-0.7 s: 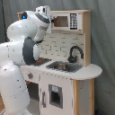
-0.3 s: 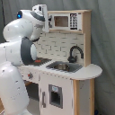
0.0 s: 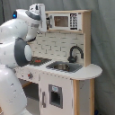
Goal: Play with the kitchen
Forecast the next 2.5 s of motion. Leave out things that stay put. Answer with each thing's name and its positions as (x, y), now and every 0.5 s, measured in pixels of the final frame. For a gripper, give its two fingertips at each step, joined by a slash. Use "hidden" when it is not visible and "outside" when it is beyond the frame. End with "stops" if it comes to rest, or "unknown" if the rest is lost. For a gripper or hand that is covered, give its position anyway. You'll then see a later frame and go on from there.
gripper: (50, 19)/(50, 19) (48, 21)/(48, 21) (46, 23)/(46, 23) (44, 22)/(45, 27) (43, 19)/(44, 30) (42, 16)/(42, 28)

